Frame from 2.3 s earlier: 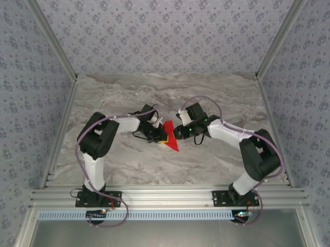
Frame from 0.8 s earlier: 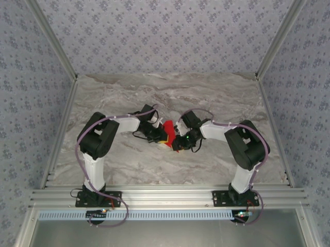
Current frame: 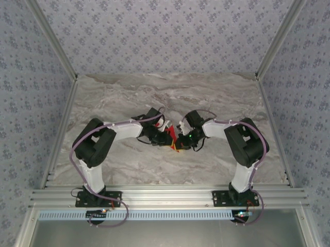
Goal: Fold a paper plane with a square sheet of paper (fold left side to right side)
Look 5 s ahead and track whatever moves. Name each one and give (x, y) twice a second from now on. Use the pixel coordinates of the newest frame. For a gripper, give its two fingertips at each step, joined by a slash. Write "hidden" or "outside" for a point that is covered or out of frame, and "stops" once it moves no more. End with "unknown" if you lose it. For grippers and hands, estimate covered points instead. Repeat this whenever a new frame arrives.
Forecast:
robot's left gripper: (172, 145)/(172, 145) (171, 147)/(171, 147) (163, 141)/(163, 141) (151, 134)/(151, 134) (168, 140)/(168, 140) (169, 140)/(169, 140) (169, 140)/(169, 140) (169, 140)/(169, 140) (169, 140)/(169, 140) (165, 138)/(169, 138) (148, 138)/(154, 135)
robot's right gripper: (176, 150)/(176, 150) (176, 150)/(176, 150) (176, 150)/(176, 150) (176, 150)/(176, 150) (176, 150)/(176, 150) (180, 150)/(180, 150) (175, 150)/(175, 150) (177, 150)/(177, 150) (183, 152)/(183, 152) (186, 150)/(189, 150) (173, 135)/(180, 134)

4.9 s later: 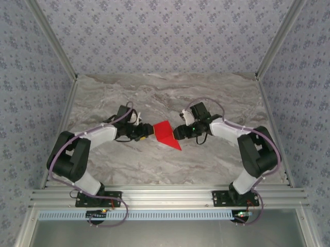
robot's left gripper: (148, 136)/(154, 133) (154, 140)/(160, 136) (159, 139)/(166, 134) (156, 140)/(164, 135) (163, 132)/(167, 130) (163, 132)/(167, 129) (163, 132)/(167, 129) (163, 131)/(167, 127) (155, 127)/(162, 122) (151, 133)/(158, 128) (157, 137)/(162, 134)
robot's right gripper: (174, 136)/(182, 135) (174, 136)/(176, 135) (176, 135)/(176, 135) (177, 135)/(177, 135) (177, 134)/(184, 131) (172, 148)/(180, 141) (170, 146)/(176, 140) (171, 144)/(175, 142) (173, 142)/(173, 141) stops

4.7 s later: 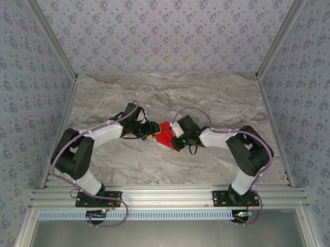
robot's left gripper: (154, 135)/(160, 132) (160, 136)/(166, 133) (162, 136)/(167, 133) (162, 136)/(168, 132) (162, 136)/(168, 132) (162, 136)/(168, 132) (162, 136)/(168, 132) (162, 136)/(167, 132) (162, 136)/(167, 132) (160, 136)/(165, 133) (166, 127)/(169, 125)
robot's right gripper: (172, 144)/(173, 143) (172, 144)/(173, 144) (172, 144)/(173, 144) (171, 144)/(173, 144) (172, 139)/(176, 138) (170, 135)/(174, 135) (171, 135)/(171, 135) stops

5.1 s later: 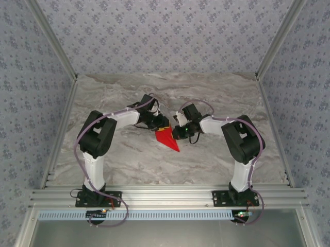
robot's left gripper: (166, 128)/(169, 127) (165, 131)/(168, 130) (165, 131)/(168, 130) (165, 131)/(168, 130) (165, 131)/(168, 130) (166, 132)/(168, 130) (166, 133)/(168, 132) (166, 133)/(168, 132) (166, 133)/(168, 132) (165, 132)/(168, 131) (170, 135)/(171, 135)
robot's right gripper: (173, 137)/(173, 137) (172, 137)/(174, 137) (170, 139)/(172, 138) (169, 145)/(171, 144) (169, 146)/(172, 146) (171, 148)/(172, 148) (174, 152)/(175, 152) (179, 158)/(180, 158) (175, 146)/(175, 146) (176, 149)/(176, 149) (176, 149)/(176, 149)

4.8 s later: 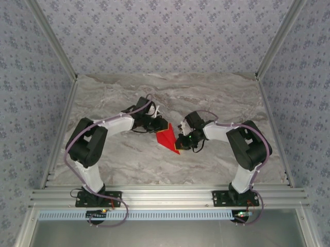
robot's left gripper: (166, 129)/(168, 129) (173, 140)/(174, 140) (173, 142)/(173, 142) (168, 136)/(168, 136) (159, 127)/(159, 127) (153, 118)/(154, 117) (168, 132)/(169, 132) stops
robot's right gripper: (176, 149)/(176, 149) (176, 149)/(176, 149) (177, 149)/(177, 149) (177, 150)/(177, 150) (177, 150)/(177, 150) (176, 150)/(176, 150) (176, 149)/(176, 149) (177, 143)/(177, 143) (168, 141)/(168, 141) (171, 145)/(171, 145) (180, 154)/(180, 154)

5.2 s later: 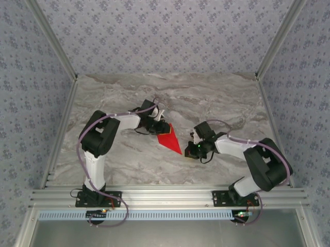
red folded paper: (168, 137) (168, 137) (168, 137) (168, 137) (169, 128) (173, 105) (176, 108) (176, 109) hidden (177, 136) (175, 138)
robot's left gripper: (168, 133)/(170, 132) (157, 128)/(161, 126) (160, 134)/(164, 132) (167, 130)/(169, 129) (169, 120)/(169, 120) (170, 95)/(170, 95) (174, 98)/(174, 98) (157, 101)/(164, 100) (124, 110)/(136, 108) (119, 113)/(132, 110) (131, 118)/(143, 114)
robot's right gripper: (185, 156)/(185, 156) (182, 144)/(187, 144) (181, 142)/(187, 142) (183, 140)/(190, 141) (188, 132)/(197, 135) (186, 122)/(190, 122) (178, 116)/(179, 116) (182, 117)/(183, 117) (186, 129)/(187, 129) (179, 138)/(180, 137) (170, 148)/(180, 138)

